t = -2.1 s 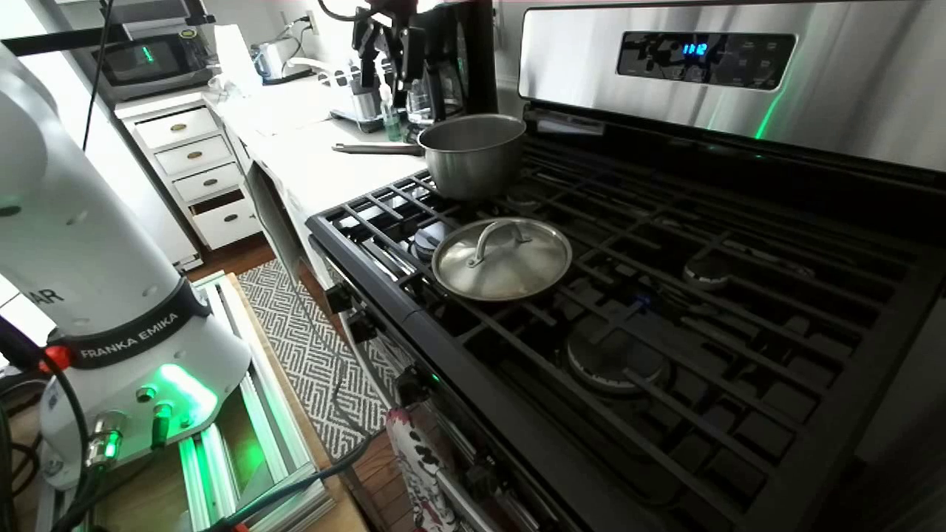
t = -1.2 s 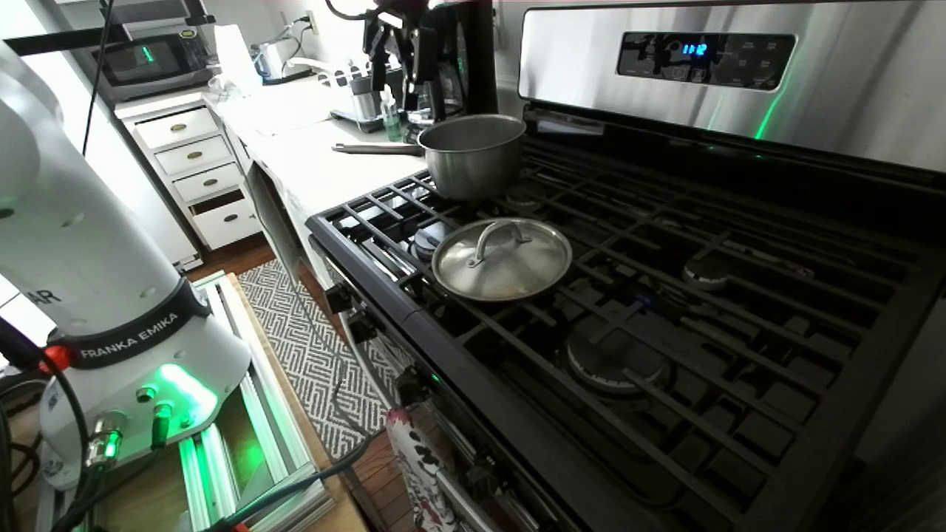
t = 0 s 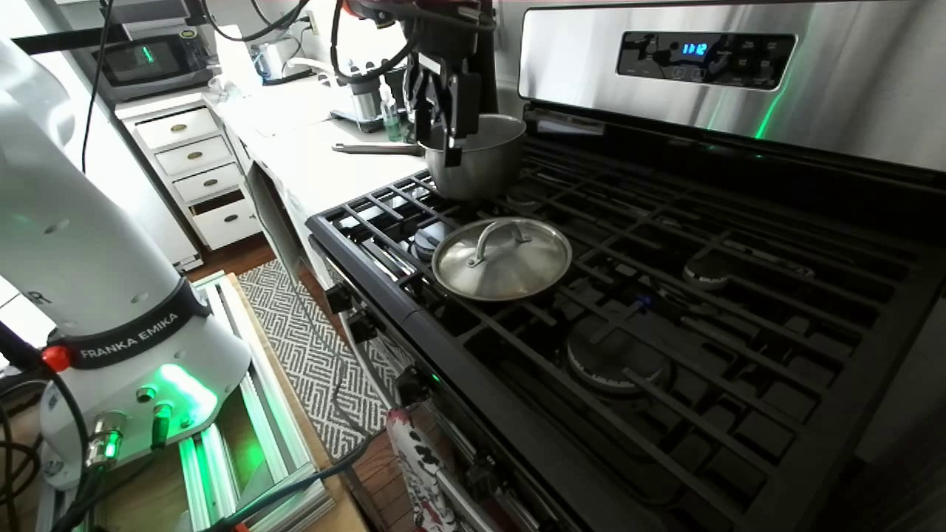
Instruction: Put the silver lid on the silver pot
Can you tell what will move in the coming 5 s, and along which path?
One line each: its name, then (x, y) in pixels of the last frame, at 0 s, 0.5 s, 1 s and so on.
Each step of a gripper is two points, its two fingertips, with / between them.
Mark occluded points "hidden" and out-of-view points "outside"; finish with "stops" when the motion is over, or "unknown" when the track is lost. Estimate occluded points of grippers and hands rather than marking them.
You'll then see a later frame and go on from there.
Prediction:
silver lid: (503, 257) (503, 257) (503, 257) (503, 257) (503, 257) (503, 252) (503, 240) (503, 228) (503, 203) (503, 171) (503, 139)
gripper: (451, 166)/(425, 142) (463, 200)/(440, 172) (484, 224)/(458, 195) (507, 246)/(476, 217) (507, 257)/(487, 240) (507, 248)/(503, 245) (512, 244)/(508, 242) (509, 228)/(505, 226) (505, 183)/(500, 181) (507, 160)/(502, 159) (508, 138)/(503, 137)

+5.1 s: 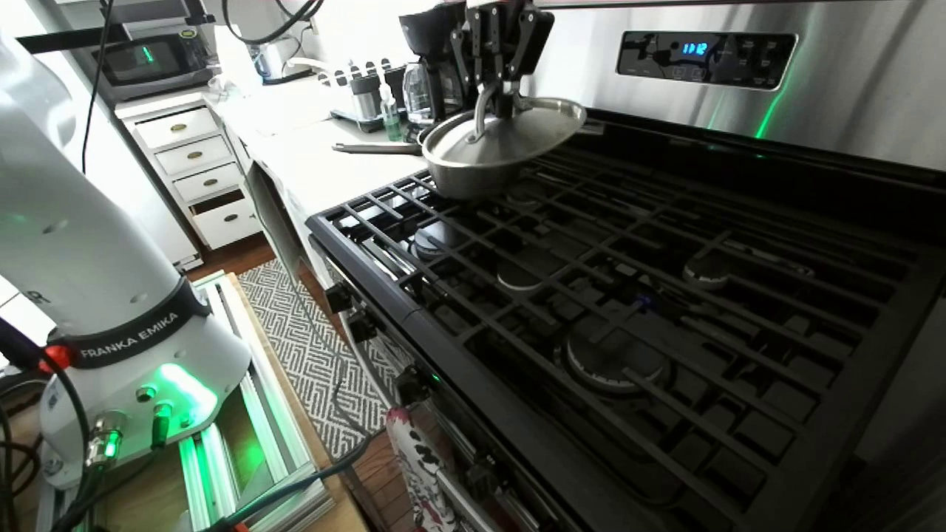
silver lid: (503, 130) (477, 84) (461, 79) (462, 81) (469, 84) (473, 88) (466, 95) (462, 113) (467, 120) stops
gripper: (505, 118)/(500, 118) (480, 68)/(475, 70) (464, 66)/(459, 68) (464, 71)/(460, 72) (475, 72)/(470, 73) (480, 75)/(475, 77) (469, 82)/(464, 84) (465, 103)/(461, 105) (472, 110)/(468, 111) (477, 111)/(473, 113) (479, 116)/(475, 117)

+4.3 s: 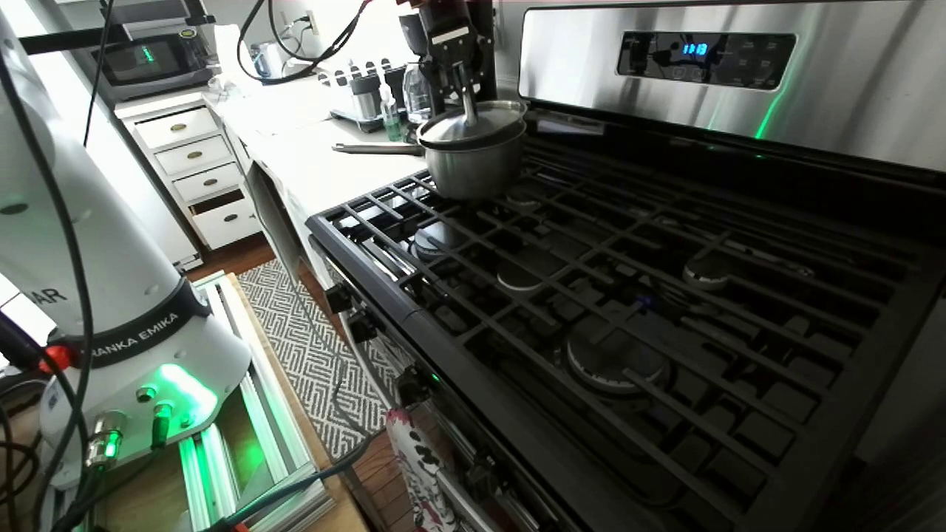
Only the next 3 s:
gripper: (476, 110)/(471, 112) (478, 115)/(473, 116) (480, 118)/(476, 119) (480, 119)/(476, 121) (491, 113)/(464, 122) (501, 76)/(453, 94) (493, 42)/(440, 59)

